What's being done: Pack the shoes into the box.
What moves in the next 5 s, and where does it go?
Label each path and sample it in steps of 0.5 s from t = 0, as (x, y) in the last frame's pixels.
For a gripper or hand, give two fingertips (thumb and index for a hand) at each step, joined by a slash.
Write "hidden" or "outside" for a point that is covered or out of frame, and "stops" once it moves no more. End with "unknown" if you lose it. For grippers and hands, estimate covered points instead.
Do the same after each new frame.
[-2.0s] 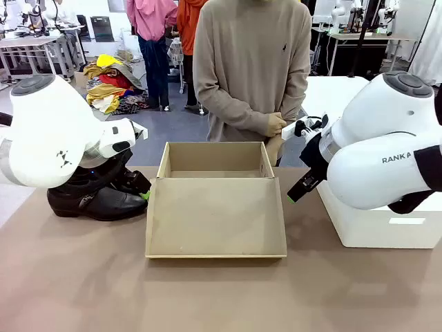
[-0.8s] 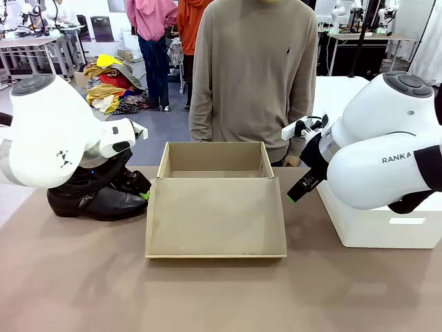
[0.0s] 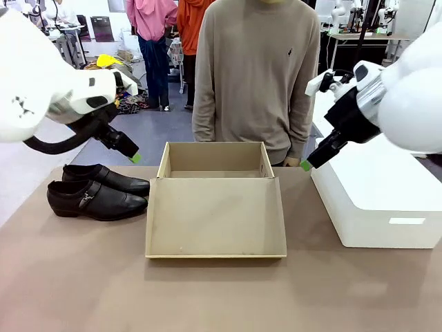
white tissue paper: (374, 172) (374, 172) (374, 172) (374, 172) (373, 169) (369, 163) (326, 138) (282, 113) (242, 101) (217, 139) (209, 156)
hand on the left: outside outside outside outside outside (274, 100)/(275, 113) (242, 85)/(244, 96) (211, 71)/(213, 79) (189, 63)/(190, 69) (199, 81)/(202, 89) (206, 99)/(209, 106)
hand on the right: (285, 164)/(289, 167) (289, 158)/(293, 162) (298, 147)/(302, 151) (323, 148)/(331, 150) (336, 139)/(345, 138) (340, 124)/(349, 119) (317, 120)/(321, 119) (294, 115)/(293, 120) (270, 113)/(267, 124) (247, 127)/(250, 142) (247, 133)/(252, 147)
robot's left gripper: (137, 160)/(114, 146) (121, 153)/(108, 137) (107, 151)/(99, 133) (106, 147)/(97, 130) (104, 149)/(94, 133) (104, 149)/(95, 133) (104, 149)/(95, 133) (86, 140)/(79, 121) (65, 132)/(70, 109) (49, 129)/(65, 110) (49, 128)/(66, 108)
robot's right gripper: (321, 149)/(302, 167) (329, 142)/(320, 162) (336, 140)/(332, 159) (340, 136)/(336, 154) stops

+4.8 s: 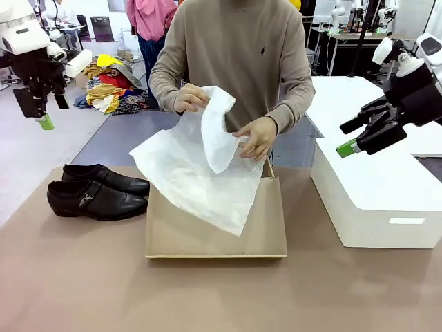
white tissue paper: (202, 161) (221, 149) (221, 153) (218, 168) (217, 175) (217, 181) (216, 186) (217, 188) stops
hand on the left: (205, 93)/(209, 100) (207, 109)/(211, 115) (178, 148)/(180, 155) (165, 184)/(156, 192) (208, 193)/(198, 211) (210, 173)/(201, 192) (198, 147)/(191, 164) (198, 150)/(192, 159) (199, 172)/(183, 190) (199, 178)/(181, 202) (200, 175)/(192, 191)
hand on the right: (233, 135)/(240, 154) (267, 130)/(271, 136) (266, 133)/(272, 139) (253, 125)/(257, 133) (258, 127)/(261, 135) (248, 132)/(252, 143) (234, 135)/(237, 152) (222, 138)/(228, 158) (225, 163)/(235, 190) (232, 177)/(242, 202) (236, 174)/(243, 189)
robot's left gripper: (49, 129)/(66, 110) (50, 127)/(66, 108) (62, 126)/(75, 109) (79, 135)/(88, 118) (76, 148)/(85, 132) (77, 148)/(86, 133) (77, 148)/(86, 133) (79, 157)/(88, 142) (79, 165)/(87, 150) (81, 172)/(88, 157) (83, 175)/(90, 160)

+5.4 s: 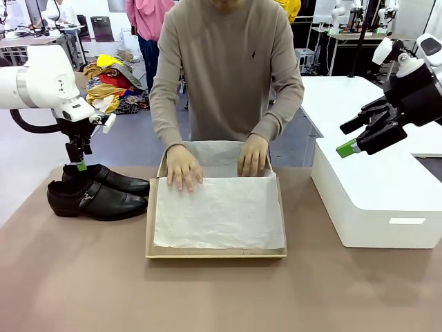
black leather shoe: (104, 181) (104, 181) (104, 181) (104, 181) (104, 181) (103, 181) (101, 175) (96, 156) (94, 131) (110, 114) (122, 120)
hand on the left: (202, 172)/(201, 183) (205, 145)/(202, 151) (206, 136)/(202, 141) (206, 139)/(202, 145) outside outside outside outside outside outside outside
hand on the right: (240, 171)/(244, 178) (270, 137)/(274, 143) (286, 138)/(289, 143) (291, 156)/(294, 161) outside outside outside outside outside outside outside
robot's left gripper: (82, 170)/(89, 155) (85, 172)/(92, 158) (87, 176)/(94, 163) (85, 180)/(92, 167) (89, 179)/(93, 172) (91, 176)/(91, 175) (89, 172)/(90, 171) (82, 148)/(82, 148) (77, 123)/(77, 123) (94, 107)/(94, 107) (107, 113)/(107, 113)

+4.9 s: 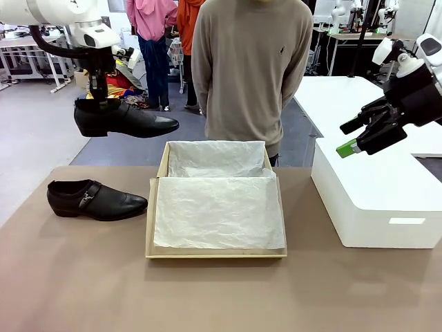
black leather shoe: (122, 120) (123, 122) (130, 122) (157, 118) (184, 124) (191, 131) (199, 138) (211, 145) (213, 155) (212, 160) (212, 166)
robot's left gripper: (106, 112)/(107, 111) (108, 115)/(108, 114) (110, 114)/(110, 114) (140, 109)/(140, 109) (168, 117)/(168, 117) (181, 128)/(181, 127) (182, 129)/(182, 129) (197, 136)/(197, 136) (198, 145)/(198, 144) (198, 151)/(198, 151) (195, 158)/(195, 157)

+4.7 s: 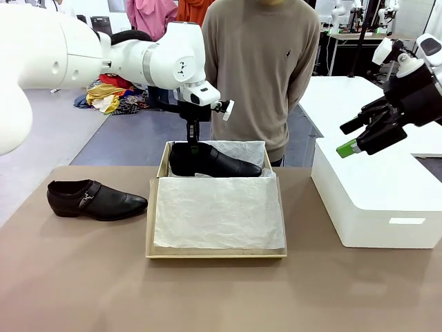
black leather shoe: (212, 163) (211, 169) (212, 172) (212, 178) (212, 178) (212, 178) (212, 178) (213, 176) (215, 170) (217, 161) (216, 162)
white tissue paper: (218, 190) (218, 190) (217, 189) (214, 179) (214, 180) stops
hand on the left: outside outside outside outside outside outside (205, 146)/(202, 152) (195, 159)/(191, 166) (192, 159)/(189, 168) (195, 149)/(194, 163) (196, 147)/(196, 167)
hand on the right: outside outside outside outside outside outside (229, 142)/(227, 151) (215, 168)/(215, 176) (217, 167)/(218, 178) (222, 154)/(216, 171) (219, 149)/(213, 168)
robot's left gripper: (196, 154)/(197, 153) (196, 160)/(196, 159) (197, 164)/(197, 163) (194, 163)/(195, 155) (179, 141)/(181, 127) (165, 128)/(167, 114) (170, 130)/(172, 116) (170, 130)/(171, 116) (157, 125)/(160, 111) (125, 123)/(133, 107) (104, 139)/(115, 123)

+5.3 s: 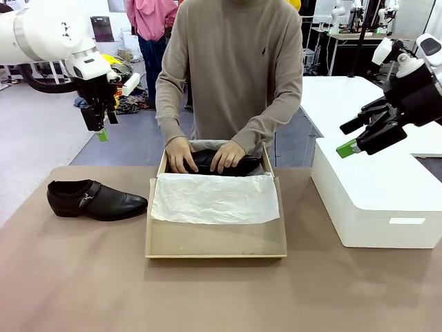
white tissue paper: (215, 183) (215, 182) (215, 182) (215, 177) (215, 165) (215, 182) (214, 185) stops
hand on the left: (195, 152)/(197, 171) (202, 153)/(192, 172) (183, 124)/(173, 131) (175, 137)/(167, 148) (177, 127)/(175, 136) (212, 150)/(204, 164) (212, 165)/(200, 178) (208, 159)/(199, 173) (209, 152)/(203, 164) (212, 146)/(206, 155) (213, 142)/(209, 150)
hand on the right: (217, 151)/(211, 170) (218, 154)/(212, 173) (242, 120)/(249, 129) (254, 133)/(261, 142) (255, 119)/(257, 128) (226, 141)/(224, 154) (221, 155)/(228, 173) (226, 151)/(234, 172) (247, 153)/(253, 168) (272, 157)/(276, 165) (287, 159)/(289, 163)
robot's left gripper: (105, 140)/(116, 124) (105, 139)/(116, 123) (105, 139)/(116, 123) (92, 141)/(103, 124) (68, 161)/(80, 143) (68, 171)/(79, 152) (68, 171)/(80, 152) (70, 176)/(82, 158) (69, 180)/(80, 163) (68, 185)/(79, 169) (69, 189)/(80, 173)

